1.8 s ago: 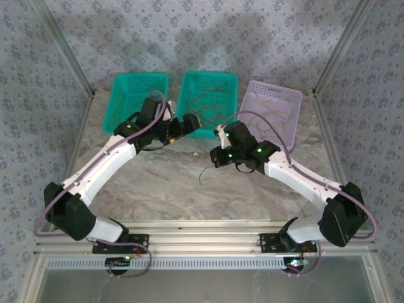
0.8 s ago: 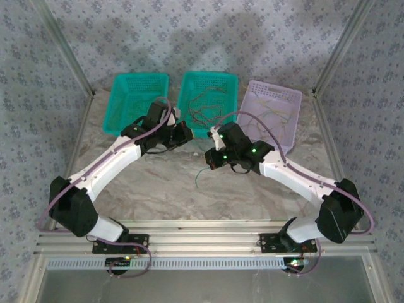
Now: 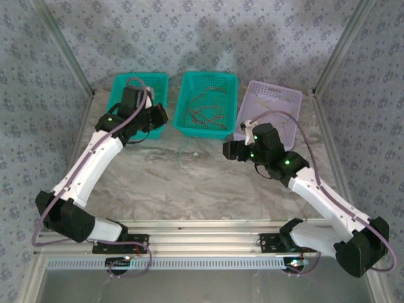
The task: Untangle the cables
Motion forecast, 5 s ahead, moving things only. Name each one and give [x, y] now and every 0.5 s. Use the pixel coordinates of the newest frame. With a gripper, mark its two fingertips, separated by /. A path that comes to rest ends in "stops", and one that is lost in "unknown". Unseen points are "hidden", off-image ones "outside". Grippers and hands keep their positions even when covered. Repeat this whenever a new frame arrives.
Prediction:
green cable: [182, 138] [149, 126] [144, 121] [144, 117] stops
robot's left gripper: [165, 116]/[165, 116] [138, 102]/[138, 102] [132, 96]/[132, 96] [132, 96]/[132, 96] [134, 95]/[134, 95] [137, 101]/[137, 101] [133, 102]/[143, 99] [131, 92]/[149, 87] [130, 84]/[152, 78] [128, 79]/[152, 72] [117, 105]/[142, 97]
robot's right gripper: [225, 146]/[239, 144] [239, 146]/[259, 150] [243, 148]/[263, 153] [242, 151]/[262, 155] [240, 154]/[260, 158] [238, 156]/[257, 160] [237, 156]/[257, 160] [237, 157]/[258, 160] [247, 154]/[269, 158] [259, 145]/[282, 153] [273, 137]/[292, 152]

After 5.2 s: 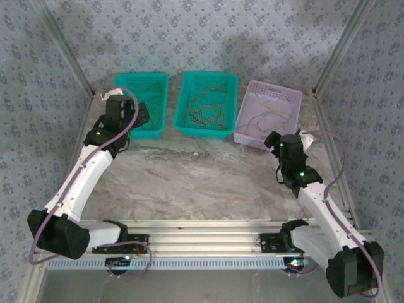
robot's left gripper: [115, 116]/[139, 108] [112, 126]/[137, 117] [111, 126]/[136, 118] [112, 128]/[136, 119] [115, 136]/[140, 130] [107, 145]/[131, 138] stops
robot's right gripper: [275, 136]/[294, 150] [290, 132]/[309, 146] [290, 138]/[311, 147] [276, 139]/[297, 143] [273, 137]/[295, 140] [276, 133]/[299, 135] [261, 143]/[281, 148] [263, 138]/[281, 145] [271, 130]/[289, 139] [266, 127]/[284, 136] [259, 135]/[277, 144]

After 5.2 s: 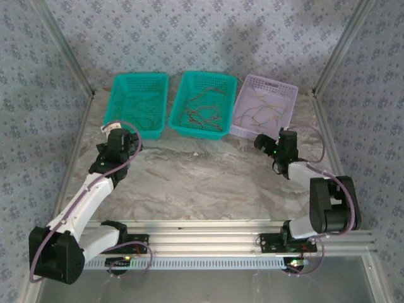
lilac basket: [264, 109] [264, 109] [264, 109] [264, 109] [264, 108] [266, 107] [271, 105] [273, 105] stops
robot's left gripper: [108, 144]/[132, 136] [108, 144]/[132, 136] [108, 144]/[132, 136] [108, 144]/[132, 136] [108, 144]/[132, 136] [108, 144]/[132, 136] [108, 144]/[132, 136] [108, 144]/[132, 137] [110, 146]/[134, 141] [109, 149]/[133, 146] [99, 158]/[120, 151]
robot's right gripper: [260, 139]/[277, 148] [268, 129]/[285, 139] [269, 127]/[288, 137] [256, 133]/[275, 141] [262, 138]/[279, 147] [263, 132]/[279, 142] [272, 131]/[290, 142] [282, 130]/[301, 141] [278, 142]/[300, 147] [271, 147]/[292, 149] [270, 145]/[291, 147]

